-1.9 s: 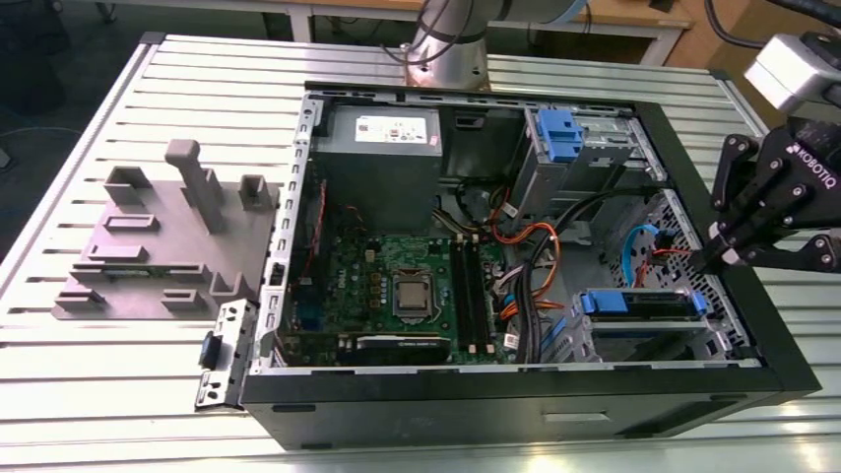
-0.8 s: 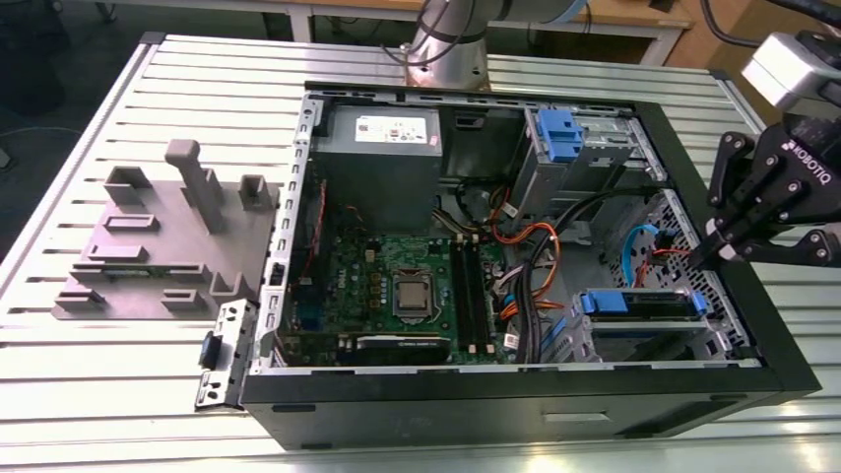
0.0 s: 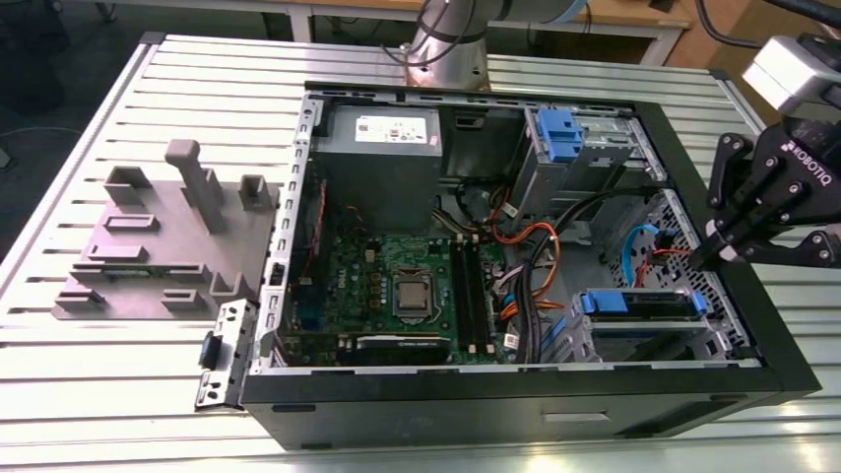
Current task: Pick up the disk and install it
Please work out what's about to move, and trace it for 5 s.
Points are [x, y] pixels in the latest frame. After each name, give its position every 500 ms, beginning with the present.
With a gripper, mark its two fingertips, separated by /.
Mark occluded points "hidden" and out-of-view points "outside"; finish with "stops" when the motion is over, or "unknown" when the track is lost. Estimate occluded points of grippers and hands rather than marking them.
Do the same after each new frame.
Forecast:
gripper: [702, 264]/[703, 265] [702, 261]/[707, 267] [699, 253]/[712, 272] [700, 254]/[713, 273] [698, 250]/[712, 269] [696, 244]/[709, 262] stops

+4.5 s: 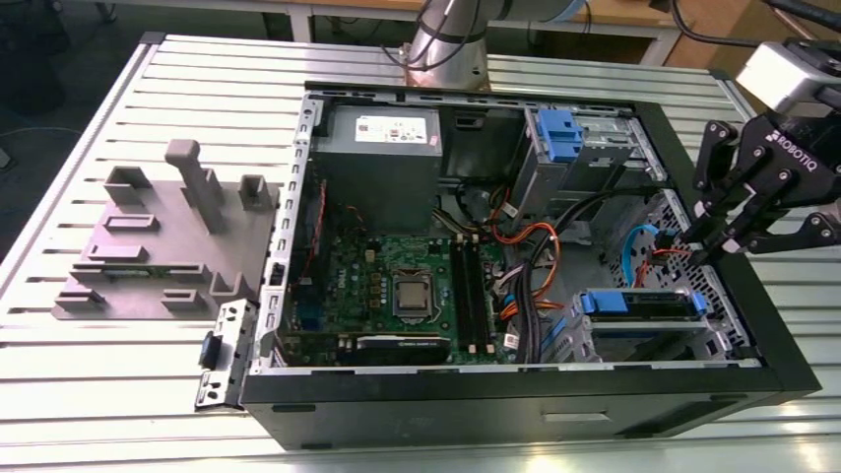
gripper: [692, 242]/[706, 259] [692, 245]/[706, 262] [694, 247]/[708, 265] [697, 250]/[711, 266] [701, 255]/[707, 262] [700, 255]/[705, 261] [691, 255]/[696, 261] [689, 259]/[694, 265] [687, 267]/[692, 274] [683, 272]/[688, 279] [678, 270]/[683, 277]

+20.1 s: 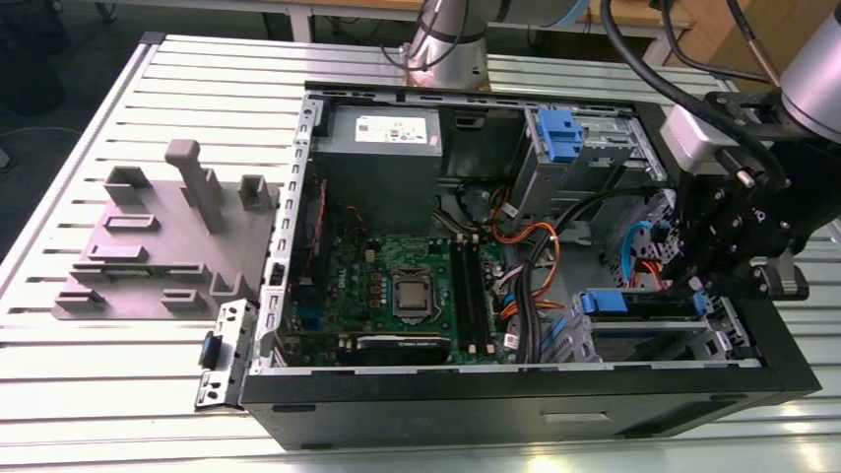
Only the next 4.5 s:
gripper: [673, 279]/[679, 293] [676, 285]/[676, 286] [676, 285]/[676, 286] [676, 285]/[676, 285] [676, 285]/[676, 285] [671, 285]/[671, 285] [667, 284]/[668, 285] [670, 282]/[670, 283] [676, 275]/[676, 276] [683, 267]/[683, 267]

